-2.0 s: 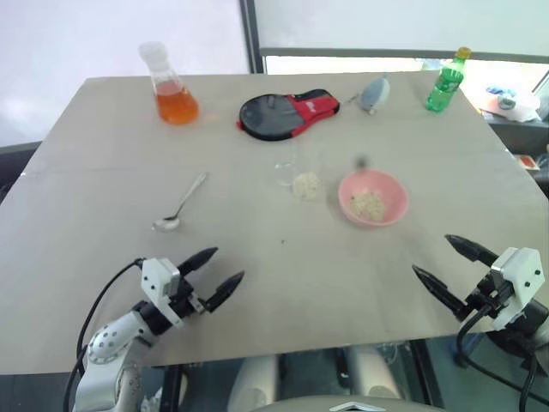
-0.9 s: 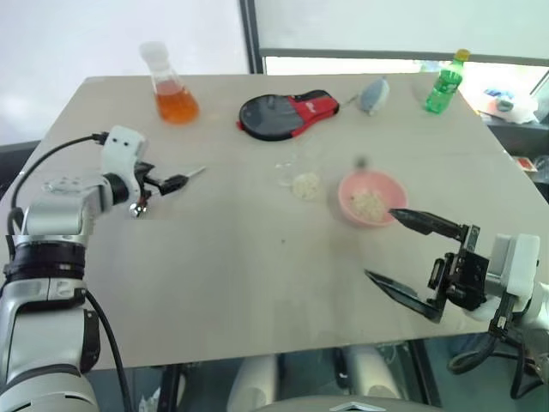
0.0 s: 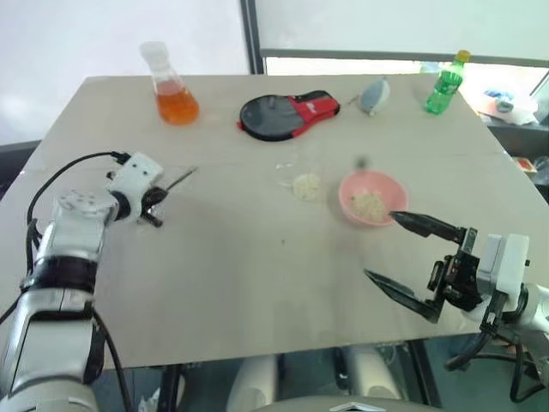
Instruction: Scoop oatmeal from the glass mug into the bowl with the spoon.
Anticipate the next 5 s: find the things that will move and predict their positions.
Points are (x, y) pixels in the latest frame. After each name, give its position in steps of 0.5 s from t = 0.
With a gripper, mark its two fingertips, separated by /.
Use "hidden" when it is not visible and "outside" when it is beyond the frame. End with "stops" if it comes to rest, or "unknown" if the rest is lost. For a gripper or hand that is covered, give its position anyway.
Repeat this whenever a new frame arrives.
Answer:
metal spoon: (166, 191) (195, 211) (184, 218) (192, 217) (201, 215) (198, 219) (190, 226) (206, 237) (225, 248) (227, 244) (228, 237)
left gripper: (161, 189)/(167, 193) (197, 215)/(214, 225) (174, 211)/(190, 220) (184, 212)/(198, 222) (194, 212)/(206, 225) (193, 210)/(211, 225) (180, 222)/(191, 230) (201, 236)/(208, 243) (220, 250)/(221, 253) (225, 247)/(228, 250) (225, 240)/(228, 244)
right gripper: (364, 270)/(389, 213) (362, 270)/(385, 211) (361, 272)/(384, 215) (362, 271)/(385, 214) (363, 270)/(385, 213) (360, 273)/(383, 216) (359, 271)/(382, 215) (359, 275)/(383, 219) (360, 277)/(383, 222) (355, 271)/(378, 217) (350, 267)/(371, 212)

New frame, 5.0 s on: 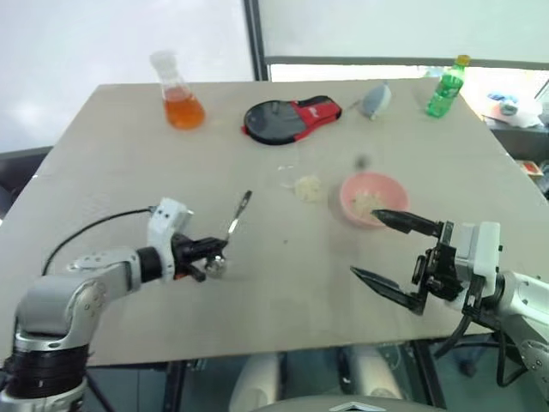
metal spoon: (228, 237) (160, 226) (159, 226) (163, 223) (190, 209) (278, 119) (287, 123) (311, 137) (335, 151) (346, 154) (346, 151)
left gripper: (225, 240)/(228, 244) (158, 224)/(165, 235) (159, 215)/(170, 235) (163, 213)/(168, 229) (193, 204)/(196, 209) (277, 123)/(280, 128) (284, 128)/(288, 132) (274, 147)/(287, 155) (264, 165)/(287, 177) (281, 154)/(287, 156) (273, 161)/(278, 162)
right gripper: (350, 267)/(371, 212) (343, 273)/(360, 215) (337, 274)/(356, 216) (338, 272)/(359, 216) (337, 234)/(367, 187) (287, 111)/(327, 88) (297, 100)/(304, 96) (327, 113)/(333, 109) (358, 126)/(362, 122) (366, 129)/(371, 124) (365, 127)/(371, 123)

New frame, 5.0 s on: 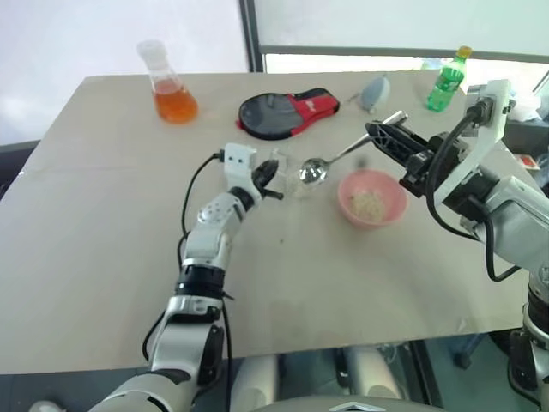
metal spoon: (346, 151) (341, 154) (344, 154) (346, 118) (341, 141) (349, 139) (403, 137) (432, 147) (413, 160) (371, 130) (302, 174)
glass mug: (296, 168) (287, 158) (295, 162) (298, 164) (314, 158) (318, 158) (331, 161) (328, 164) (317, 163) (310, 170) (290, 173)
left gripper: (273, 161)/(278, 162) (274, 166)/(280, 166) (276, 152)/(282, 154) (276, 146)/(282, 148) (293, 134)/(298, 136) (295, 135)/(301, 138) (318, 131)/(323, 134) (315, 138)/(320, 142) (301, 138)/(306, 141) (288, 148)/(294, 151) (267, 160)/(275, 164)
right gripper: (365, 127)/(371, 123) (360, 130)/(365, 125) (363, 130)/(368, 125) (363, 94)/(368, 90) (330, 141)/(337, 135) (360, 121)/(365, 116) (433, 121)/(438, 116) (471, 135)/(474, 129) (424, 140)/(430, 135) (402, 110)/(411, 102) (362, 172)/(387, 150)

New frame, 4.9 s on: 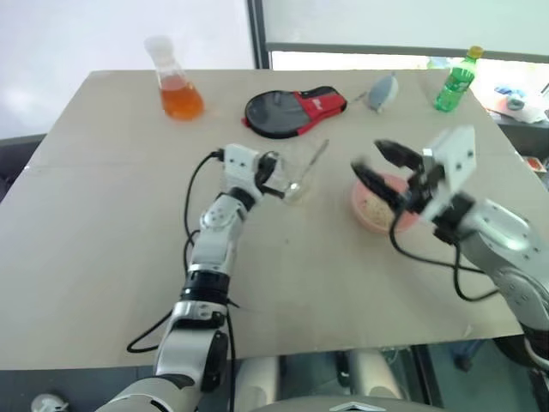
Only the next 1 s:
metal spoon: (305, 174) (294, 173) (284, 172)
glass mug: (292, 173) (283, 173) (274, 173)
left gripper: (271, 154)/(278, 156) (248, 185)/(261, 194) (226, 216)/(244, 231)
right gripper: (352, 163)/(376, 142) (402, 208)/(433, 182) (453, 252)/(490, 222)

